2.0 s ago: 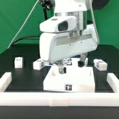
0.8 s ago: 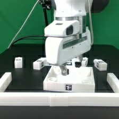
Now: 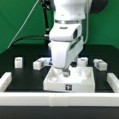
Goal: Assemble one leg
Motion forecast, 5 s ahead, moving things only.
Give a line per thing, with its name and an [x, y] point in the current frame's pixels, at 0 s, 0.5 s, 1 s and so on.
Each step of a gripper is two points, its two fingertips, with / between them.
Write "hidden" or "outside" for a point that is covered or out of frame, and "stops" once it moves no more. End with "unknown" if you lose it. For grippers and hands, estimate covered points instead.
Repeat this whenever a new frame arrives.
white square tabletop: [70, 79] [70, 79] [70, 79] [70, 79] [70, 79] [69, 80] [68, 80] [73, 81] [79, 82] [86, 83] [87, 83]
gripper: [67, 75]/[73, 67] [79, 72]/[81, 65] [78, 72]/[80, 66] [76, 70]/[77, 64] [74, 75]/[76, 68] [74, 75]/[75, 70] [75, 73]/[75, 72] [75, 73]/[75, 72] [82, 75]/[81, 74] [88, 77]/[88, 76] [88, 77]/[88, 76]

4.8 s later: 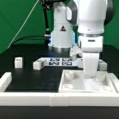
gripper: [88, 76]/[88, 76] [88, 79]/[87, 74] [88, 80]/[87, 73] [88, 68]/[89, 62] [86, 66]/[90, 61] [86, 65]/[98, 61] [95, 63]/[109, 61] [93, 62]/[106, 60] [93, 62]/[107, 59] [94, 64]/[106, 62] [95, 65]/[105, 63]

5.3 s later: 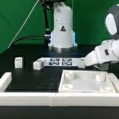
white table leg with tags: [101, 65] [101, 61] [102, 55] [101, 53] [98, 51] [100, 52] [105, 55] [107, 57] [106, 61] [104, 65] [104, 66]
gripper: [97, 64]/[103, 63] [98, 64]/[103, 63] [97, 51]/[103, 50] [98, 54]/[104, 53] [92, 51]/[99, 51] [93, 51]/[100, 51] [101, 56]/[109, 55] [101, 58]/[110, 57] [98, 61]/[107, 60] [98, 65]/[107, 64] [97, 65]/[106, 64]

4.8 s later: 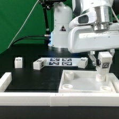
white table leg with tags: [104, 65] [104, 67] [108, 71] [110, 75] [109, 76] [108, 76] stops
gripper: [98, 65]/[107, 64] [98, 67]/[107, 66] [100, 72]/[109, 70] [103, 76]/[112, 75] [103, 77]/[112, 75] [100, 77]/[112, 75] [96, 77]/[116, 75] [97, 71]/[117, 69] [95, 73]/[115, 69] [97, 72]/[117, 68] [102, 72]/[111, 70]

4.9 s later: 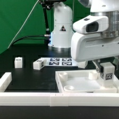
white square tabletop: [84, 83] [85, 83] [86, 83] [88, 83] [89, 83] [89, 83] [89, 83] [89, 83] [89, 83] [89, 83] [89, 82]
white table leg with tags: [107, 76] [107, 76] [108, 76] [109, 76] [110, 77] [110, 77] [110, 77] [110, 77] [110, 77] [109, 77] [110, 76]
gripper: [101, 72]/[113, 70] [102, 72]/[111, 70] [103, 71]/[114, 71] [105, 70]/[113, 73] [110, 70]/[115, 73] [103, 69]/outside [98, 71]/outside [102, 72]/[117, 71] [104, 72]/[114, 71] [106, 71]/[116, 72] [111, 70]/[118, 73]

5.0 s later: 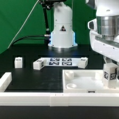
gripper: [111, 70]/[118, 73] [107, 69]/outside [103, 71]/outside [101, 73]/outside [106, 73]/[116, 71] [106, 71]/[116, 72] [108, 71]/[116, 74] [110, 70]/[117, 75] [103, 70]/outside [102, 72]/outside [100, 74]/outside

